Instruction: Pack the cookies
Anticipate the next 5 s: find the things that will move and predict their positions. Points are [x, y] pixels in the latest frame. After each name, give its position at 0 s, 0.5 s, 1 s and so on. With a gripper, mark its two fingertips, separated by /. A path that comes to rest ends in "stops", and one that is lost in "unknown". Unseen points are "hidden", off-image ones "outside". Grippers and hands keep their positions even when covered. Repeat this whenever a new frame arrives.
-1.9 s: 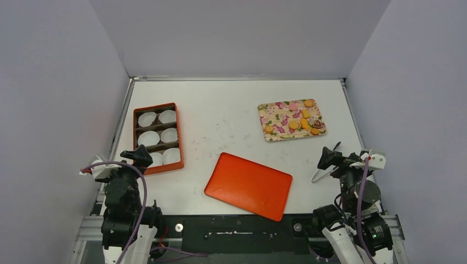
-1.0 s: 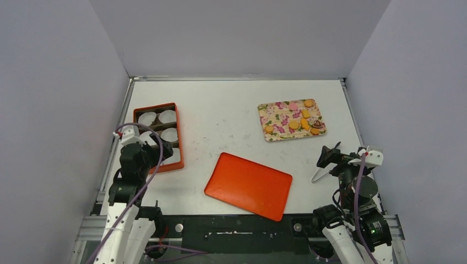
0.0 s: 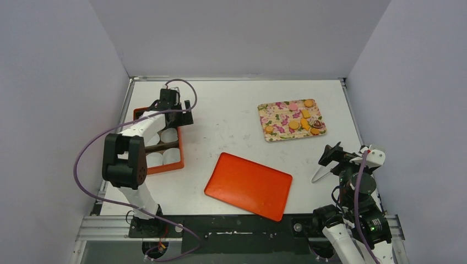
orange box with white paper cups: [158, 138] [177, 135] [199, 131] [212, 128] stops
floral cookie tray: [292, 120] [292, 120] [292, 120] [292, 120] [292, 120] [292, 120] [292, 120] [292, 120] [291, 121] [283, 130] [279, 137]
robot's left gripper: [174, 126]/[191, 122] [198, 124]/[214, 126] [226, 125]/[239, 132] [239, 127]/[250, 137] [227, 115]/[242, 125] [183, 117]/[204, 120] [170, 132]/[193, 135] [163, 131]/[186, 131] stops
robot's right gripper: [328, 145]/[352, 152] [330, 145]/[354, 153] [332, 145]/[357, 154] [334, 145]/[358, 155] [328, 140]/[352, 149] [310, 135]/[332, 144] [283, 130]/[303, 134] [258, 132]/[276, 132] [249, 140]/[267, 139] [244, 154]/[261, 151] [241, 158]/[260, 155]

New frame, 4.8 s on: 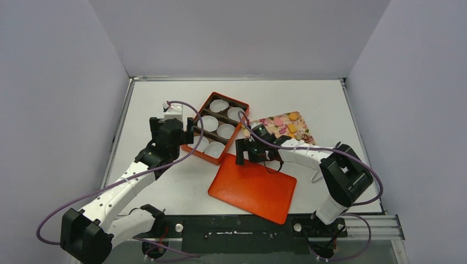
metal tongs with black tips: [329, 163] [329, 163] [329, 163] [329, 162] [330, 161] [329, 157] [302, 142] [268, 141] [250, 143] [243, 144] [239, 145]
robot's left gripper: [163, 129]/[186, 129] [162, 129]/[185, 128] [158, 131]/[181, 129] [158, 132]/[181, 130] [159, 132]/[182, 130] [166, 131]/[189, 132] [191, 135]/[210, 136] [213, 136]/[228, 134] [226, 131]/[237, 127] [231, 134]/[237, 130] [235, 133]/[236, 132]
robot's right gripper: [238, 162]/[256, 159] [267, 136]/[287, 139] [324, 138]/[342, 151] [334, 152]/[348, 167] [337, 159]/[340, 162] [338, 157]/[338, 158] [313, 136]/[313, 136] [272, 131]/[273, 131] [253, 132]/[253, 132] [245, 134]/[245, 134] [243, 135]/[244, 135]

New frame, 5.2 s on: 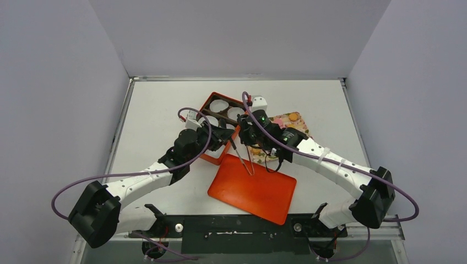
metal tongs with black tips: [239, 145] [236, 144] [236, 141] [236, 140] [236, 138] [250, 135] [272, 136] [282, 140] [285, 145] [287, 148] [287, 151]
robot's left gripper: [232, 133]/[233, 131] [227, 135]/[228, 133] [227, 134]/[228, 131] [229, 132]/[229, 129] [229, 132]/[229, 128] [215, 136]/[220, 124] [180, 130]/[199, 125] [164, 133]/[186, 132] stops
robot's right gripper: [241, 134]/[244, 133] [230, 139]/[248, 133] [232, 149]/[250, 143] [233, 151]/[247, 146] [236, 148]/[241, 146] [248, 144]/[253, 142] [269, 142]/[274, 141] [278, 151]/[284, 150] [282, 155]/[290, 154] [284, 157]/[292, 156] [286, 158]/[290, 158]

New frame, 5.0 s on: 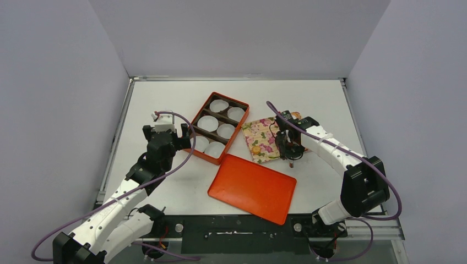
metal tongs with black tips: [287, 151] [281, 136] [261, 120] [243, 114] [232, 113] [228, 115] [227, 116] stops
round orange cookie: hidden hidden [251, 106] [232, 100] [221, 99] [218, 103] stops
robot's right gripper: [286, 158]/[289, 158] [282, 146]/[285, 146] [261, 128]/[265, 126] [242, 119]/[245, 117] [231, 117]/[235, 115] [229, 121]/[232, 119] [225, 119]/[233, 116] [228, 112]/[234, 109] [233, 114]/[237, 113] [231, 116]/[233, 115] [229, 117]/[232, 116]

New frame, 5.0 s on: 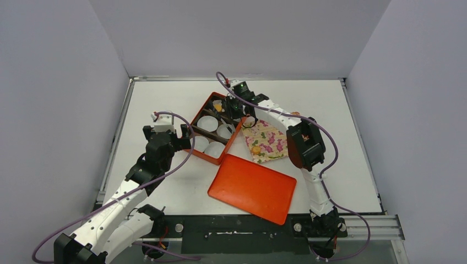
metal tongs with black tips: [224, 117] [224, 117] [225, 117] [226, 116] [225, 111] [222, 116] [218, 122] [220, 126] [221, 129] stops
robot's left gripper: [163, 132]/[186, 131] [163, 132]/[186, 132] [163, 132]/[186, 132] [164, 133]/[186, 132] [172, 131]/[192, 125] [193, 126]/[206, 116] [205, 119]/[212, 110] [211, 118]/[212, 115] [211, 123]/[211, 121] [212, 125]/[213, 122] [216, 127]/[216, 124]
robot's right gripper: [229, 117]/[232, 116] [229, 118]/[232, 117] [230, 120]/[233, 119] [231, 119]/[231, 119] [234, 113]/[234, 113] [234, 117]/[234, 117] [229, 126]/[229, 126] [230, 129]/[230, 129] [224, 133]/[237, 128] [219, 137]/[237, 129] [219, 141]/[234, 133]

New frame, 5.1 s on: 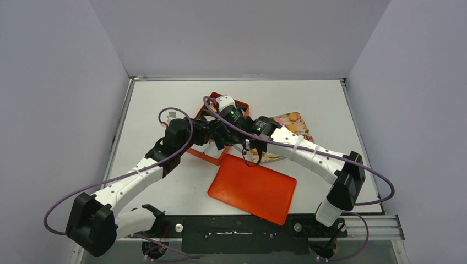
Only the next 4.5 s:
metal tongs with black tips: [223, 132] [223, 132] [229, 130] [252, 130] [276, 129] [285, 128] [284, 128] [284, 128] [283, 127] [276, 125]
robot's left gripper: [216, 126]/[216, 123] [216, 125]/[216, 123] [215, 129]/[216, 122] [193, 135]/[202, 124] [166, 135]/[187, 131] [158, 135]/[180, 132] stops
robot's right gripper: [218, 140]/[233, 133] [222, 140]/[230, 135] [226, 139]/[232, 136] [253, 136]/[258, 135] [277, 135]/[282, 134] [283, 137]/[289, 136] [282, 134]/[290, 132] [282, 135]/[289, 134] [282, 133]/[286, 132] [277, 131]/[282, 130]

